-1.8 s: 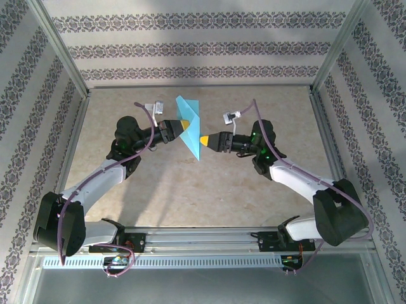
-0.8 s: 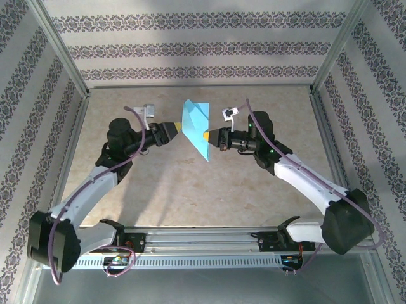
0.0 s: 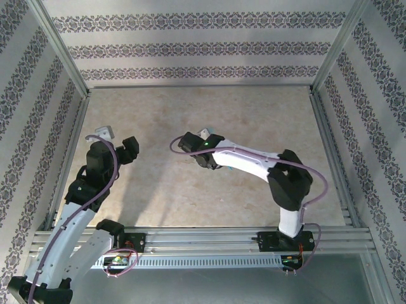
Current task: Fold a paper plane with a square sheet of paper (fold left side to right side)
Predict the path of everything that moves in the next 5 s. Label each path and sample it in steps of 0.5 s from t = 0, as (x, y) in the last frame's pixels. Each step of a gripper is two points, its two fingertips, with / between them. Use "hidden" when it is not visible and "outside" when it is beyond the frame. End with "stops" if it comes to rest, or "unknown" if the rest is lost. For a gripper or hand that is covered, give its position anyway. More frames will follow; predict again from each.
light blue paper sheet: (216, 149) (216, 156) (216, 156) (216, 156) (216, 156) (216, 156) (214, 160) (204, 166) (203, 169) (204, 171) (204, 173)
robot's left gripper: (113, 145)/(132, 139) (112, 146)/(131, 140) (136, 146)/(152, 141) (173, 154)/(184, 148) (193, 154)/(201, 149) (205, 151)/(209, 148) (204, 153)/(204, 153) (197, 157)/(197, 157) (198, 160)/(198, 160) stops
robot's right gripper: (219, 151)/(219, 151) (210, 166)/(218, 160) (213, 158)/(232, 153) (236, 151)/(254, 156) (243, 150)/(258, 159) (244, 150)/(259, 159) (240, 150)/(253, 156) (222, 157)/(231, 159) (209, 163)/(216, 164) stops

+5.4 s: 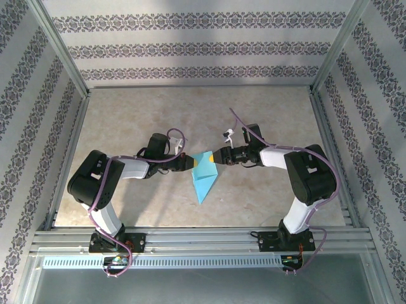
robot's left gripper: (197, 164)/(197, 164) (196, 164)/(197, 164) (183, 156)/(189, 158) (202, 180)/(210, 188) (202, 180)/(211, 191) (201, 179)/(207, 187) (201, 181)/(204, 185) (202, 183)/(203, 184) (206, 185)/(206, 186) (204, 181)/(204, 181) (205, 179)/(205, 179)
robot's right gripper: (209, 160)/(212, 160) (211, 158)/(211, 158) (216, 161)/(216, 161) (217, 158)/(217, 158) (217, 158)/(217, 158) (217, 158)/(217, 158) (217, 158)/(217, 159) (219, 159)/(220, 160) (236, 154)/(240, 157) (242, 157)/(248, 161) (234, 156)/(240, 161)

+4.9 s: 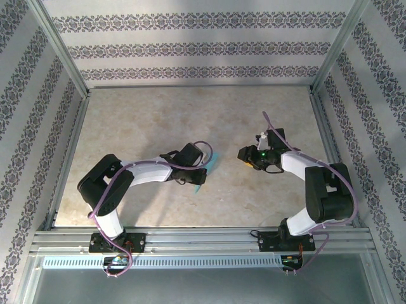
robot's left gripper: (203, 179)/(204, 179) (206, 178)/(206, 178) (207, 173)/(207, 173) (208, 174)/(209, 174) (209, 173)/(209, 173) (209, 174)/(209, 174) (209, 174)/(211, 172) (203, 171)/(208, 168) (204, 168)/(206, 167) stops
robot's right gripper: (237, 157)/(244, 162) (220, 157)/(226, 160) (212, 159)/(218, 163) (210, 157)/(216, 160) stops

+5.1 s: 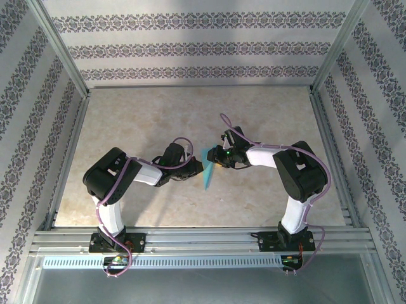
robot's left gripper: (203, 169)/(204, 168) (203, 169)/(204, 169) (203, 169)/(203, 169) (203, 169)/(203, 168) (203, 169)/(203, 169) (203, 169)/(203, 169) (203, 169)/(203, 169) (203, 169)/(203, 169) (203, 169)/(204, 169) (203, 169)/(204, 169) (196, 164)/(197, 164)

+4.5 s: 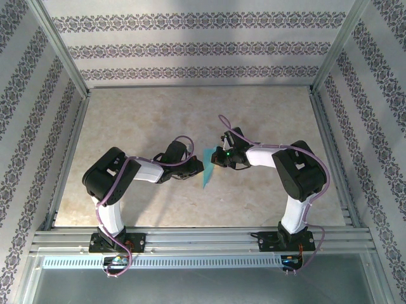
robot's left gripper: (203, 169)/(204, 169) (196, 164)/(197, 164) (209, 171)/(210, 171) (209, 174)/(209, 174) stops
robot's right gripper: (212, 162)/(213, 162) (212, 162)/(212, 162) (212, 162)/(212, 162) (212, 162)/(212, 162) (212, 162)/(212, 162) (212, 162)/(212, 162) (214, 155)/(214, 155) (211, 162)/(211, 162) (211, 159)/(211, 159) (215, 156)/(215, 156) (217, 153)/(217, 153)

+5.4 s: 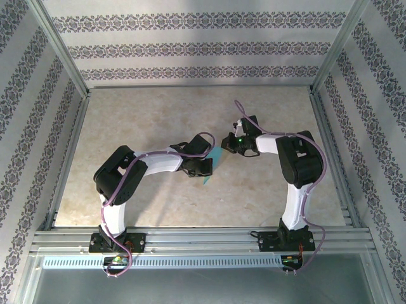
robot's left gripper: (209, 174)/(210, 174) (209, 174)/(210, 174) (209, 174)/(210, 174) (209, 174)/(210, 174) (210, 171)/(211, 171) (214, 175)/(214, 175) (212, 179)/(213, 178) (212, 180)/(212, 180) (212, 181)/(212, 181) stops
robot's right gripper: (222, 146)/(222, 146) (229, 140)/(230, 140) (219, 154)/(219, 154) (212, 162)/(212, 162) stops

